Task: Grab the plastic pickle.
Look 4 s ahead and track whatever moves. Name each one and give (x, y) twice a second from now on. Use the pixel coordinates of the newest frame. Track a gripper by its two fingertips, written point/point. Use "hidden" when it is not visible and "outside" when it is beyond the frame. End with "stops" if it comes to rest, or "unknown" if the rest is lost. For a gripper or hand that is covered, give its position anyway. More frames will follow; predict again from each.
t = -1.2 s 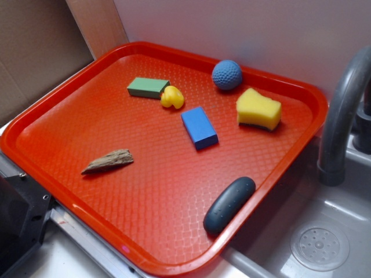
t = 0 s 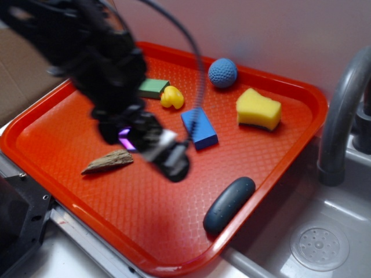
dark green plastic pickle: (229, 205) (229, 205) (229, 205) (223, 198) (222, 195) (224, 194) (230, 185) (237, 176) (242, 167)
robot's right gripper: (144, 139)/(174, 155) (160, 143)/(192, 163) (167, 152)/(200, 173) (205, 183)/(240, 209) (233, 192)/(269, 218) (204, 201)/(233, 234) (193, 187)/(223, 216) (225, 185)/(249, 223) (235, 190)/(251, 220)

